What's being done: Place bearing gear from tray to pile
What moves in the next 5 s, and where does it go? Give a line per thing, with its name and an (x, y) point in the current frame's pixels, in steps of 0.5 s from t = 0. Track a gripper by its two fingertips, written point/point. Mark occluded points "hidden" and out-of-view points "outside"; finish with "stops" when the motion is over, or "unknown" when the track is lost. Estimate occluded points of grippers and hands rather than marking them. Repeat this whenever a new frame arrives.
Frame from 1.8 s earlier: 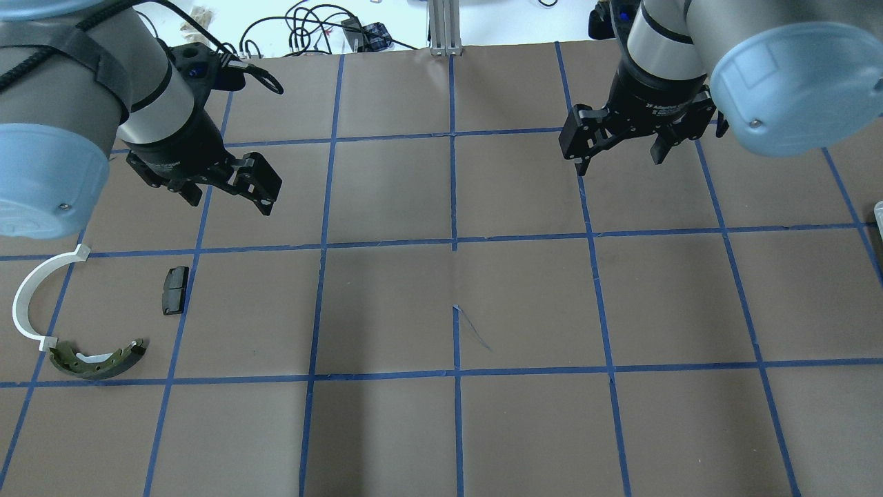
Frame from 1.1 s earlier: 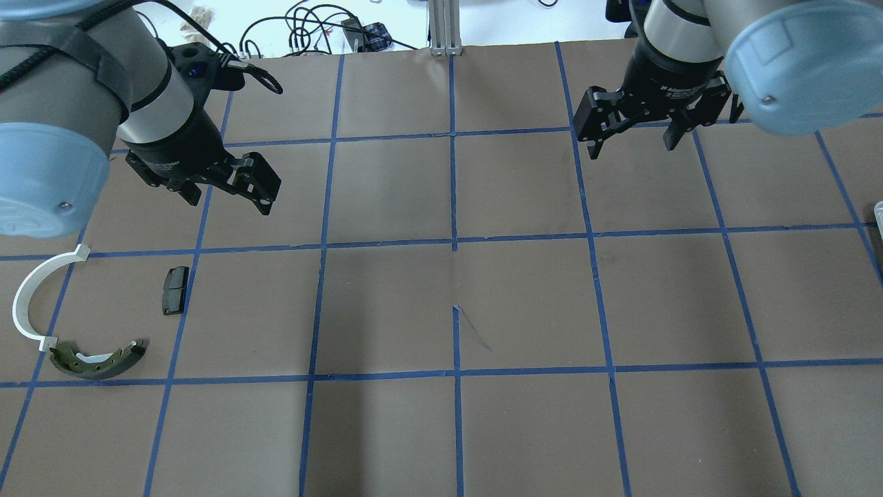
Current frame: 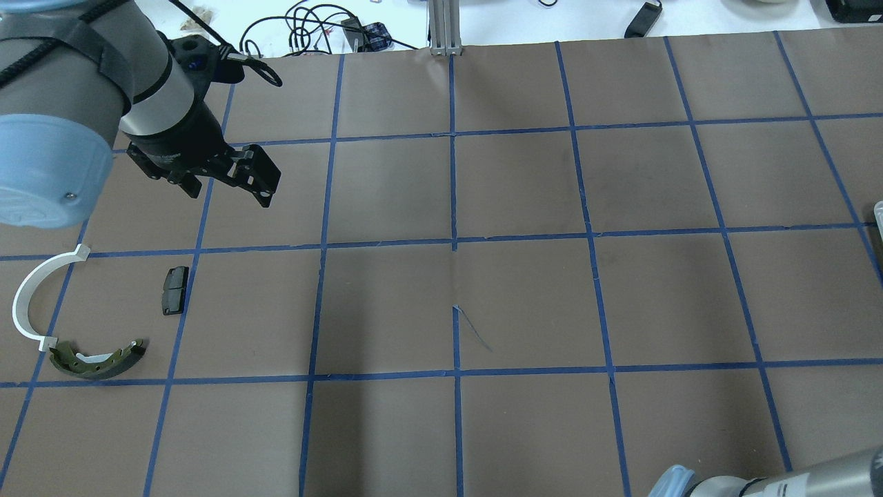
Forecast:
small black bearing gear: hidden hidden hidden hidden hidden hidden hidden hidden hidden (437, 258) (430, 277)
robot's left gripper: (202, 194)/(266, 202) (204, 194)/(268, 202) (207, 192)/(271, 200) (207, 194)/(271, 202) (207, 195)/(271, 202) (208, 195)/(271, 204) (209, 199)/(272, 207) (210, 202)/(273, 210) (213, 203)/(276, 210) (217, 209)/(280, 216) (222, 218)/(284, 224)
robot's right gripper: outside outside outside outside outside outside outside (733, 160)/(746, 155) (520, 200)/(534, 199) (433, 260)/(446, 260) (425, 260)/(461, 258)

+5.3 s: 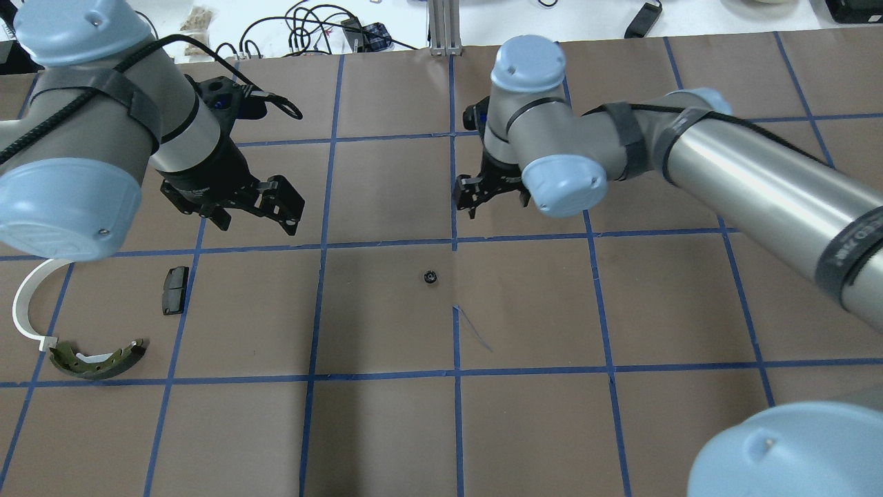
small black bearing gear: (430, 277) (430, 277) (430, 277) (430, 277) (430, 277) (429, 274) (408, 257) (317, 227) (187, 236) (123, 258) (125, 274)
robot's left gripper: (232, 225)/(292, 229) (296, 244)/(353, 249) (353, 253)/(404, 262) (383, 259)/(430, 269) (399, 265)/(440, 275) (413, 274)/(430, 278) (405, 258)/(417, 261) (296, 222)/(308, 225) (166, 233)/(177, 235) (118, 260)/(128, 261) (123, 274)/(133, 275)
robot's right gripper: (474, 214)/(522, 204) (614, 163)/(660, 141) (815, 180)/(852, 149) outside outside outside outside outside outside outside (844, 189)/(850, 179)

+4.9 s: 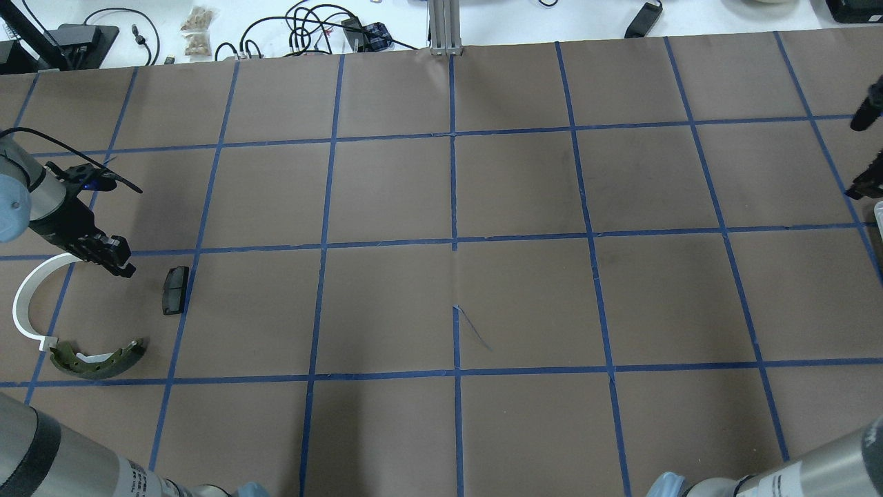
small black bearing gear: (126, 272) (125, 283) (124, 291) (124, 295) (124, 295) (124, 295) (124, 295) (124, 295) hidden hidden hidden
small black bearing gear: hidden hidden (572, 198) (474, 248) (435, 276) (428, 283) stops
robot's left gripper: (123, 271)/(133, 272) (126, 287)/(136, 288) (116, 292)/(129, 294) (102, 279)/(137, 281) (132, 243)/(175, 243) (189, 226)/(235, 226) (272, 228)/(319, 229) (337, 245)/(385, 248) (382, 263)/(429, 271) (404, 272)/(445, 282) (415, 279)/(428, 282)
robot's right gripper: (864, 196)/(870, 186) (713, 167)/(722, 159) (569, 197)/(581, 191) (474, 248)/(487, 246) (430, 275)/(444, 275) (450, 223)/(500, 221) (520, 165)/(578, 163) (572, 133)/(640, 125) (604, 128)/(674, 119) (612, 118)/(687, 114) (609, 117)/(685, 115)

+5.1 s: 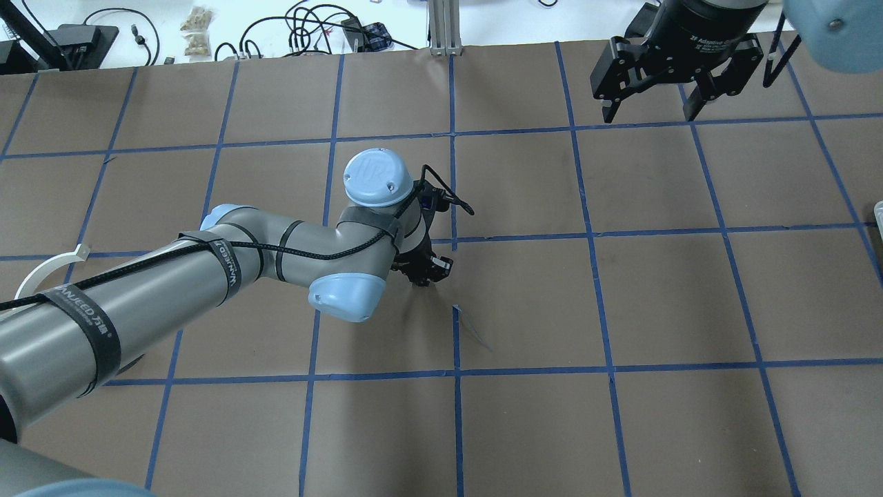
small black bearing gear: (426, 282) (393, 256) (297, 218) (181, 237) (117, 265) (106, 279) (108, 283) (107, 286) (107, 291) stops
robot's left gripper: (414, 278)/(426, 281) (395, 259)/(406, 261) (294, 217)/(305, 219) (178, 237)/(188, 238) (113, 263)/(123, 265) (105, 279)/(114, 280) (107, 283)/(115, 284) (105, 285)/(113, 286) (100, 289)/(109, 291) (89, 286)/(115, 289) (93, 250)/(136, 250)
robot's right gripper: (609, 117)/(684, 116) (609, 117)/(684, 116) (595, 121)/(671, 119) (588, 120)/(663, 118) (593, 120)/(668, 117) (591, 126)/(664, 123) stops

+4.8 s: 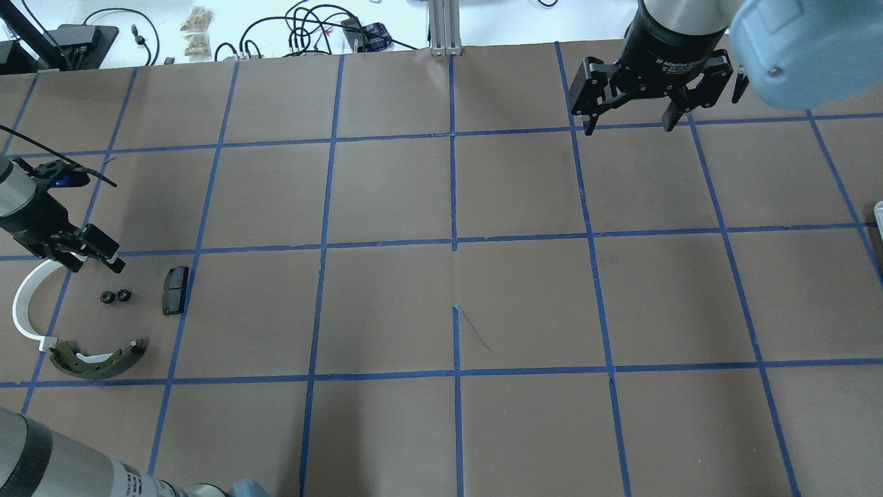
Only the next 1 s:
robot's left gripper: (86, 269)/(122, 270) (124, 224)/(170, 223) (167, 198)/(223, 202)

